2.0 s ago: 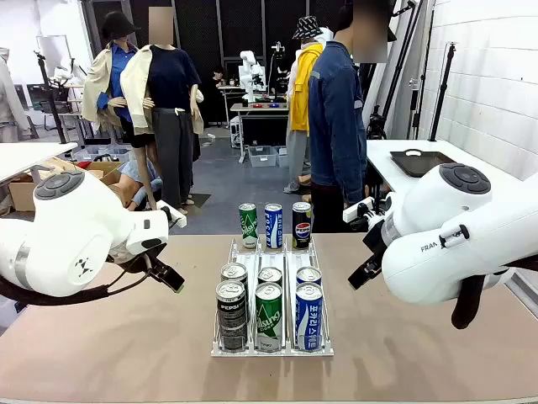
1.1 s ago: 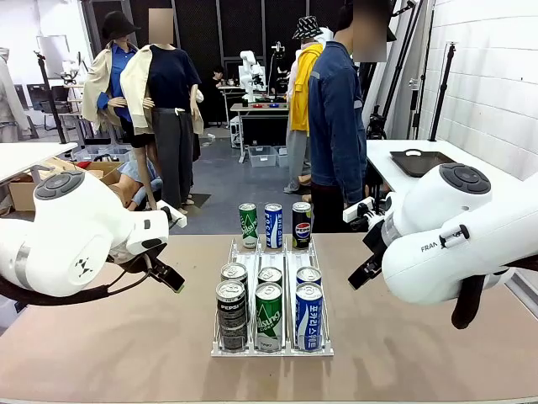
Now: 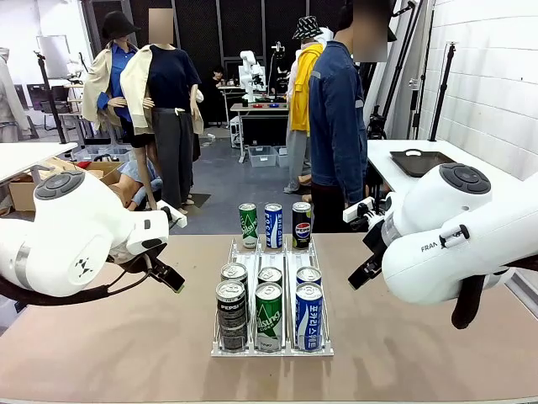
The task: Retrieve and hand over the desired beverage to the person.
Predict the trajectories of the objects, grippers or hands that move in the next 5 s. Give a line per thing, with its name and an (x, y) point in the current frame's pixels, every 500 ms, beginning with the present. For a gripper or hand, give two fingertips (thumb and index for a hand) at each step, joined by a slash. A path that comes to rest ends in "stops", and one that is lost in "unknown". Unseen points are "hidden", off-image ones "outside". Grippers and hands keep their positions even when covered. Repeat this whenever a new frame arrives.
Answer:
black serving tray: (425, 163) (425, 163) (426, 163) (425, 162) (412, 153) (400, 143) (375, 137) (316, 146) (288, 158) (280, 174) (273, 187)
hand on the left: outside (357, 212)/(350, 217) (381, 191)/(373, 198) (433, 160)/(430, 173) (408, 147)/(407, 162) (384, 133)/(383, 150) (348, 123)/(347, 143) (282, 127)/(274, 150) (250, 139)/(238, 160) (240, 157)/(227, 176) (232, 170)/(219, 189)
hand on the right: outside outside outside (399, 134)/(405, 140) (400, 128)/(407, 134) (401, 121)/(410, 129) (391, 116)/(403, 127) (347, 121)/(363, 138) (329, 133)/(343, 154) (323, 151)/(336, 171) (316, 164)/(329, 181)
robot's left gripper: (179, 289)/(153, 272) (170, 265)/(143, 252) (122, 234)/(107, 229) (86, 199)/(76, 213) (47, 205)/(36, 224) (32, 200)/(24, 222) stops
robot's right gripper: (379, 267)/(353, 285) (384, 255)/(357, 272) (409, 225)/(392, 229) (468, 203)/(462, 190) (513, 227)/(515, 212) (527, 221)/(535, 204) stops

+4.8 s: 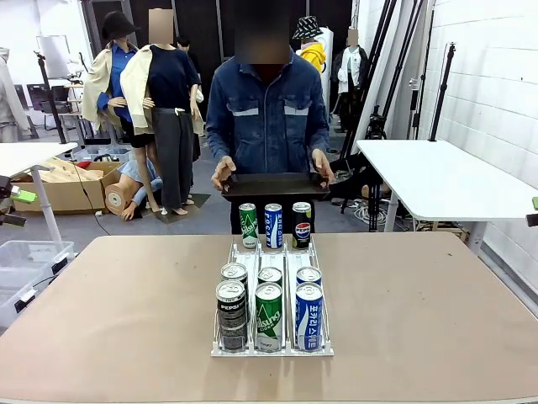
black serving tray: (275, 186) (271, 188) (272, 189) (274, 188) (276, 188) (276, 189) (277, 193) (278, 197) (278, 201) stops
blue Pocari Sweat can: (273, 226) (273, 226) (273, 226) (273, 226) (273, 226) (273, 226) (273, 226) (273, 226) (273, 226) (273, 226) (274, 212)
hand on the left: (234, 169)/(221, 189) (230, 170)/(216, 190) (231, 172)/(217, 192) (226, 179)/(218, 191) (226, 183)/(221, 192) (225, 184)/(221, 194) (229, 187)/(219, 197) (233, 189)/(217, 200) (256, 198)/(237, 210) (281, 215)/(261, 226) (285, 210)/(264, 223)
hand on the right: (318, 163)/(330, 180) (314, 165)/(327, 182) (315, 167)/(328, 183) (319, 169)/(331, 184) (323, 173)/(333, 186) (323, 174)/(333, 187) (324, 181)/(334, 191) (325, 188)/(335, 195) (326, 194)/(335, 199) stops

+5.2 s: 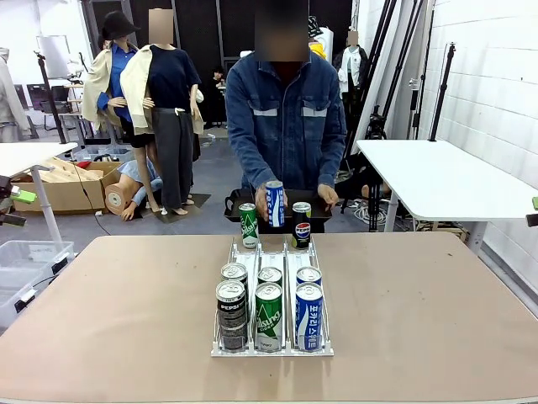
blue Pocari Sweat can: (275, 204) (273, 185) (272, 166) (271, 159) (271, 159) (270, 159) (270, 160) (271, 162) (273, 192) (275, 222) (273, 226)
hand on the left: (286, 202)/(266, 218) (285, 183)/(265, 197) (284, 165)/(264, 177) (283, 157)/(262, 169) (282, 158)/(262, 170) (282, 158)/(262, 170) (282, 159)/(262, 171) (282, 162)/(261, 173) (284, 189)/(264, 202) (286, 218)/(264, 230) (278, 215)/(258, 227)

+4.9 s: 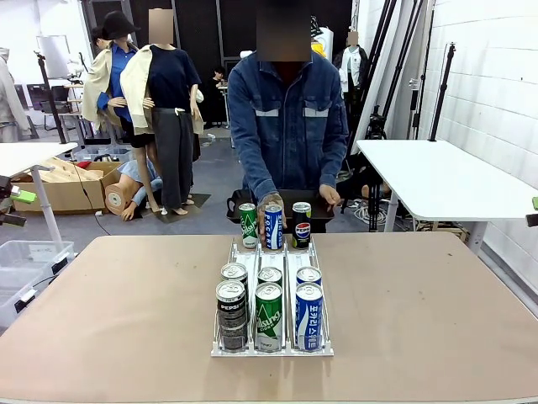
black serving tray: (281, 205) (281, 205) (277, 203) (275, 201) (273, 199) (272, 199) (275, 199) stops
hand on the left: (285, 222)/(262, 233) (250, 189)/(240, 201) (234, 193)/(224, 205) (230, 192)/(220, 204) (228, 191)/(218, 203) (228, 191)/(217, 203) (231, 190)/(221, 202) stops
hand on the right: (330, 199)/(339, 203) (330, 199)/(338, 202) (327, 196)/(334, 200) (324, 194)/(331, 199) (322, 192)/(329, 198) (322, 192)/(329, 198) (324, 191)/(331, 198) outside outside outside outside
robot's right gripper: (527, 221)/(534, 204) (518, 219)/(524, 202) (494, 219)/(498, 204) (458, 224)/(452, 217) (419, 226)/(400, 228) (383, 222)/(359, 227) (354, 232)/(329, 242) (334, 260)/(308, 276) (328, 270)/(301, 290) stops

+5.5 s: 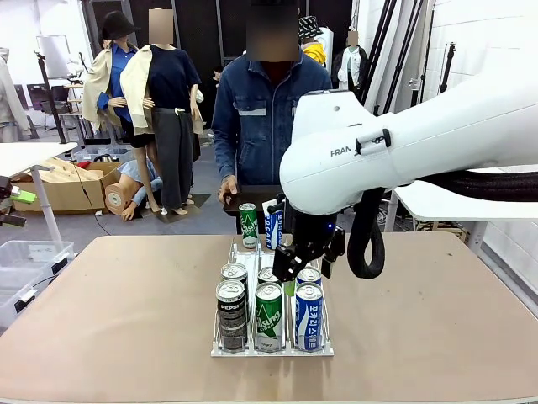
blue Pocari Sweat can: (308, 317) (308, 317) (308, 317) (308, 317) (308, 317) (308, 317) (308, 317) (309, 317) (310, 317) (310, 317) (320, 290)
robot's right gripper: (324, 276)/(289, 292) (329, 291)/(290, 303) (330, 293)/(289, 302) (328, 295)/(287, 301) (329, 298)/(288, 304) (330, 300)/(288, 306) (327, 305)/(291, 310) (322, 307)/(297, 311) (321, 307)/(296, 311) (321, 307)/(296, 311) (330, 285)/(304, 289)

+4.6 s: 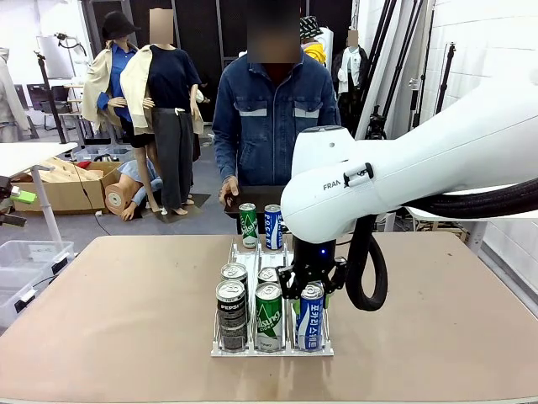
black serving tray: (278, 200) (278, 200) (278, 200) (278, 200) (278, 200) (278, 200) (278, 200) (275, 199) (275, 185) (276, 176) (276, 184)
blue Pocari Sweat can: (310, 317) (323, 283) (356, 248) (392, 220) (438, 215) (452, 221) stops
blue Pocari Sweat can: (308, 299) (308, 301) (309, 310) (310, 317) stops
hand on the left: (235, 193)/(224, 204) (235, 193)/(224, 204) (235, 193)/(224, 203) (235, 193)/(224, 203) (235, 193)/(224, 203) (235, 193)/(224, 203) (235, 193)/(224, 203) (232, 191)/(221, 202) (232, 174)/(217, 187) (229, 162)/(211, 177) (223, 169)/(201, 186)
hand on the right: outside outside outside (325, 189)/(335, 199) (325, 189)/(335, 199) (325, 189)/(335, 199) (324, 189)/(334, 199) (322, 188)/(330, 198) (326, 173)/(334, 185) (335, 161)/(343, 176) (344, 169)/(353, 185)
robot's right gripper: (322, 307)/(297, 311) (334, 274)/(308, 278) (366, 229)/(339, 235) (408, 205)/(384, 211) (452, 203)/(428, 206) (469, 209)/(445, 212) stops

